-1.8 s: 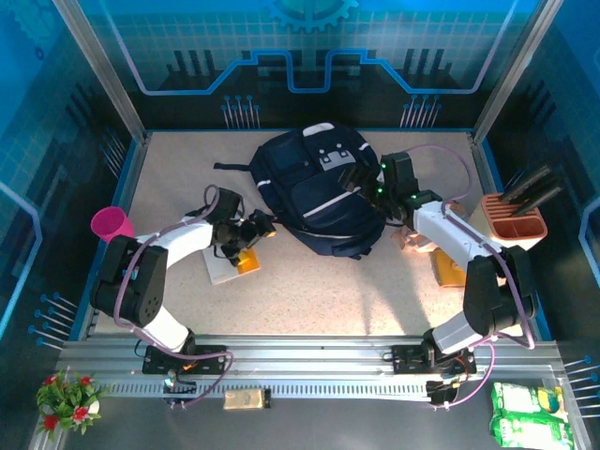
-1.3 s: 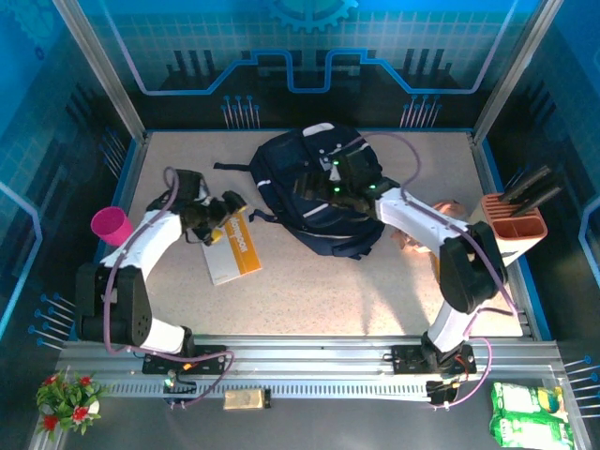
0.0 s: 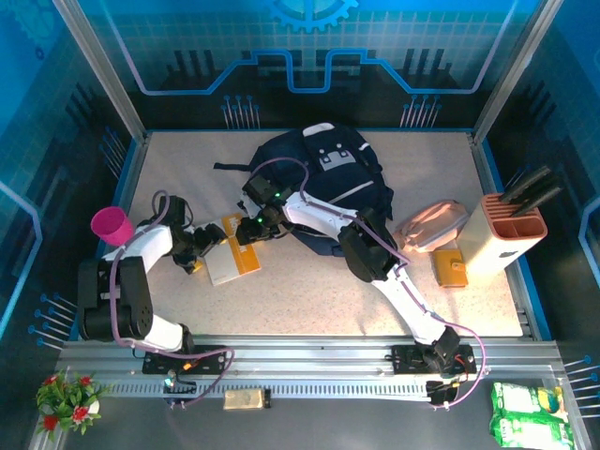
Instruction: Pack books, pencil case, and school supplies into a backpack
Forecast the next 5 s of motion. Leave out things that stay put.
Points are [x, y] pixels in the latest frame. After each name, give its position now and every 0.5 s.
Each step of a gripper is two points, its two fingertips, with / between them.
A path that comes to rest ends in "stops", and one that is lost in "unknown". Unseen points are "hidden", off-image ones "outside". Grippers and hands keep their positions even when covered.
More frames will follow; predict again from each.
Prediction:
white and orange notebook: [231, 248] [232, 245] [231, 242] [230, 239] [226, 217] [231, 189] [270, 168] [284, 158] [285, 153] [286, 151] [296, 159]
left gripper: [226, 241]/[201, 266] [229, 242]/[207, 264] [228, 240]/[211, 258] [225, 240]/[215, 250] [219, 223]/[216, 228] [226, 196]/[223, 201] [265, 175]/[263, 180] [280, 167]/[278, 171] [282, 164]/[280, 168] [283, 161]/[281, 166] [283, 164]/[277, 178]
right gripper: [238, 238]/[240, 243] [238, 238]/[240, 243] [239, 238]/[241, 242] [239, 236]/[241, 240] [256, 216]/[257, 222] [281, 194]/[283, 202] [304, 179]/[317, 197] [309, 171]/[324, 192] [305, 166]/[316, 188] [303, 162]/[310, 184] [310, 170]/[313, 178]

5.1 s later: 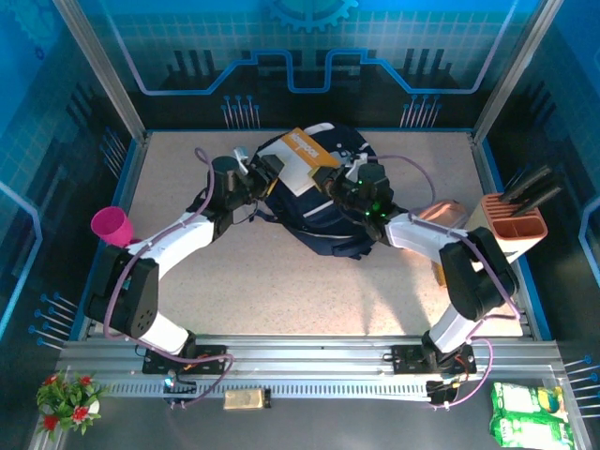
white and orange notebook: [299, 161] [373, 160] [403, 178] [405, 180] [406, 181] [411, 183] [406, 184] [391, 184] [364, 188] [337, 180] [329, 178]
left gripper: [283, 164]/[277, 181] [323, 174]/[324, 187] [359, 218]/[352, 233] [355, 221]/[344, 232] [351, 226]/[343, 231] [347, 218]/[342, 221] [340, 199]/[337, 202] [333, 177]/[331, 182] [326, 164]/[325, 170] [323, 161]/[322, 167] [321, 160]/[320, 165]
right gripper: [311, 172]/[313, 177] [377, 174]/[378, 179] [401, 192]/[402, 197] [402, 194]/[403, 198] [402, 194]/[403, 199] [406, 196]/[407, 201] [403, 198]/[404, 202] [393, 198]/[394, 202] [370, 199]/[371, 203] [343, 186]/[344, 191] [343, 172]/[338, 193]

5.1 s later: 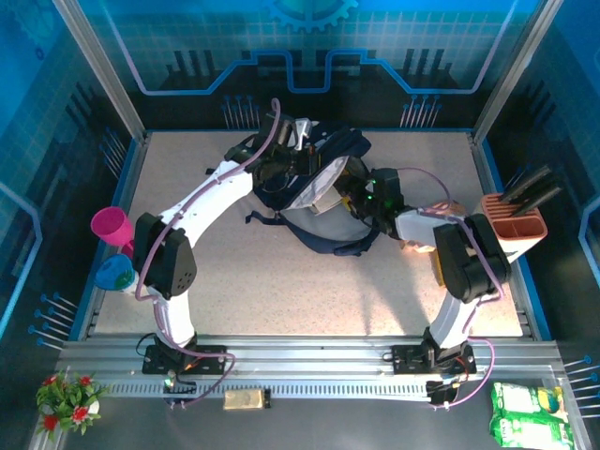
navy blue backpack: [314, 185] [316, 186] [316, 187] [315, 187] [313, 189] [310, 190] [301, 192] stops
left gripper: [321, 159]/[320, 165] [323, 161]/[323, 172] [302, 174]/[295, 188] [276, 189]/[261, 207] [264, 196]/[250, 211] [261, 197]/[255, 204] [257, 204]/[254, 208] [257, 208]/[254, 212] stops
right gripper: [345, 169]/[338, 195] [365, 181]/[360, 196] [356, 187]/[352, 199] [339, 192]/[336, 203] [328, 196]/[326, 205] [321, 199]/[320, 207] [312, 203]/[311, 212] [299, 217]/[298, 229] [282, 222]/[282, 235] [262, 222]/[264, 234] [246, 222]/[249, 233]

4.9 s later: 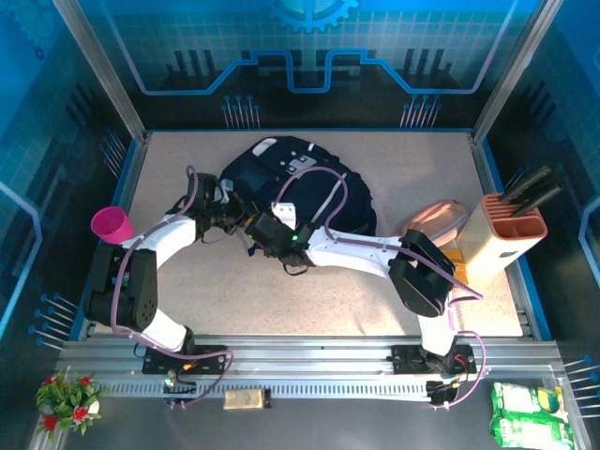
left gripper: [259, 210]/[256, 214] [259, 210]/[256, 214] [259, 211]/[256, 214] [259, 210]/[256, 214] [258, 209]/[255, 213] [257, 210]/[254, 213] [257, 210]/[254, 214] [256, 210]/[253, 214] [255, 209]/[253, 213] [253, 199]/[250, 202] [238, 188]/[225, 204]
right gripper: [247, 221]/[249, 233] [245, 226]/[247, 232] [266, 239]/[268, 243] [288, 236]/[290, 240] [289, 233]/[292, 237] [291, 232]/[293, 236] [307, 235]/[309, 238] [309, 235]/[311, 238] [312, 236]/[314, 240] [316, 246]/[319, 250] [290, 247]/[294, 252]

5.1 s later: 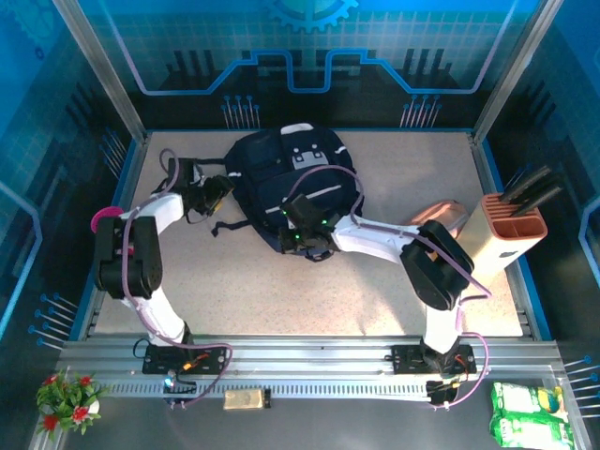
left gripper: [233, 187]/[217, 207] [246, 219]/[236, 239] [249, 225]/[247, 233] [251, 224]/[248, 230] [251, 219]/[248, 224] [250, 211]/[244, 220] [250, 217]/[241, 231] [251, 222]/[241, 237] [253, 225]/[248, 233] [251, 226]/[248, 229] [244, 222]/[241, 226]
right gripper: [281, 246]/[285, 250] [263, 244]/[267, 248] [264, 244]/[268, 248] [299, 249]/[303, 253] [310, 247]/[313, 250] [294, 248]/[298, 252] [276, 246]/[280, 251] [269, 247]/[273, 252] [280, 252]/[283, 256] [296, 247]/[299, 251] [320, 227]/[323, 232]

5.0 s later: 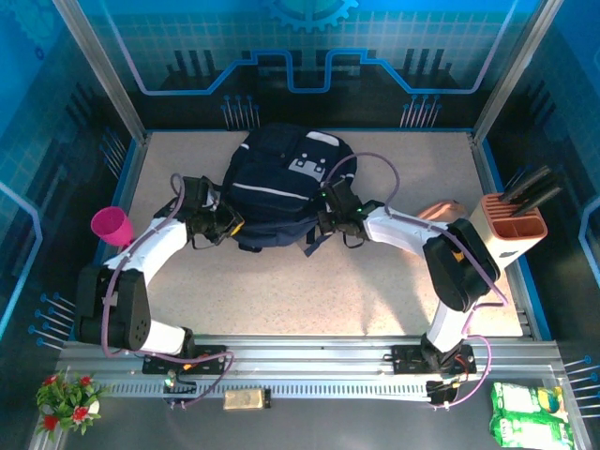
left gripper: [244, 222]/[241, 226] [246, 227]/[243, 231] [249, 237]/[246, 241] [254, 222]/[240, 235] [261, 217]/[249, 231] [268, 215]/[261, 227] [261, 213]/[258, 217] [257, 209]/[254, 214] [255, 208]/[252, 212] [255, 206]/[252, 211] [259, 201]/[256, 205]
right gripper: [320, 227]/[322, 232] [331, 217]/[333, 221] [332, 213]/[334, 218] [315, 196]/[317, 204] [312, 191]/[313, 201] [312, 190]/[313, 200] [311, 174]/[313, 187] [310, 187]/[314, 199] [312, 194]/[317, 204] [315, 198]/[318, 206] [307, 206]/[310, 213]

